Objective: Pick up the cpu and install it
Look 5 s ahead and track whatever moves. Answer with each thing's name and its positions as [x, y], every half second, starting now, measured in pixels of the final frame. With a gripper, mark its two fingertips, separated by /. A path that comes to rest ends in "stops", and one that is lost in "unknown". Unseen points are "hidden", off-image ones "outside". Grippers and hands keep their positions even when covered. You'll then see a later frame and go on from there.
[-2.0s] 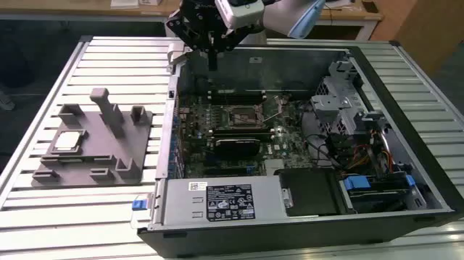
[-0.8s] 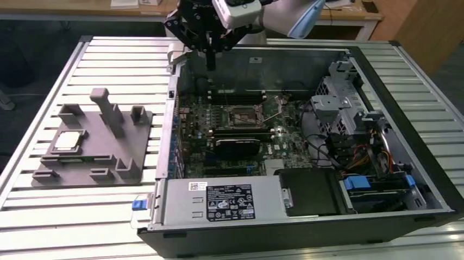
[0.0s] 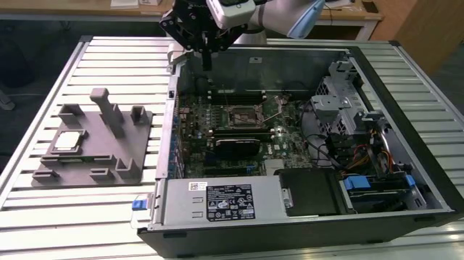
gripper: [209, 74]/[209, 74] [207, 74]/[207, 74] [205, 74]/[204, 74] [202, 74]/[201, 74] [199, 74]/[199, 74] [195, 74]/[195, 74] [192, 74]/[192, 74] [189, 74]/[189, 74] [186, 74]/[186, 74] [182, 74]/[182, 74] [179, 74]/[179, 74]

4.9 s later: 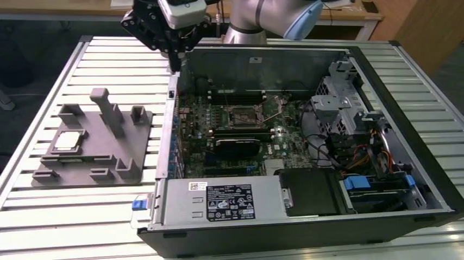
gripper: [180, 74]/[179, 74] [176, 74]/[176, 74] [172, 74]/[172, 74] [168, 74]/[168, 74] [164, 74]/[164, 74] [160, 74]/[160, 74] [155, 74]/[155, 74] [150, 74]/[149, 74] [144, 74]/[144, 74] [138, 75]/[137, 75] [131, 75]/[131, 75]

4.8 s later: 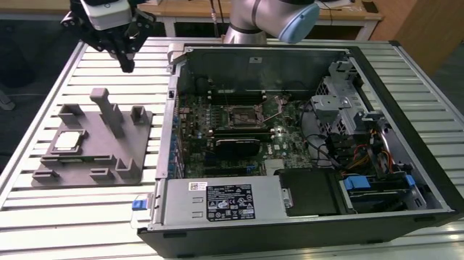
gripper: [134, 75]/[134, 75] [128, 76]/[128, 76] [122, 76]/[122, 76] [117, 77]/[117, 77] [112, 78]/[111, 78] [106, 78]/[106, 78] [101, 79]/[101, 79] [97, 80]/[96, 80] [92, 81]/[92, 81] [89, 84]/[89, 84] [86, 87]/[86, 87]

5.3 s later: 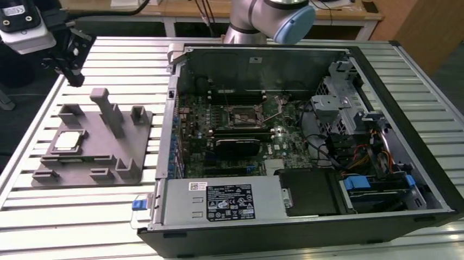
gripper: [85, 88]/[84, 88] [82, 90]/[81, 90] [79, 92]/[79, 92] [76, 94]/[76, 94] [74, 96]/[74, 96] [72, 98]/[71, 98] [71, 100]/[70, 100] [71, 102]/[71, 102] [70, 105]/[70, 105] stops

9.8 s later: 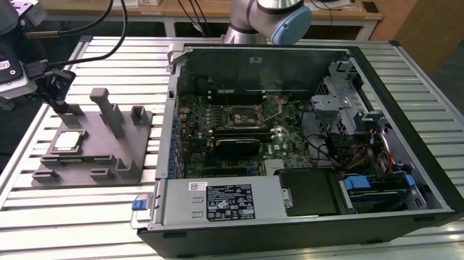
gripper: [69, 114]/[68, 114] [69, 115]/[68, 115] [68, 116]/[68, 116] [68, 117]/[68, 117] [69, 119]/[68, 118] [69, 120]/[69, 120] [68, 121]/[68, 121] [67, 122]/[67, 122] [66, 124]/[66, 124] stops

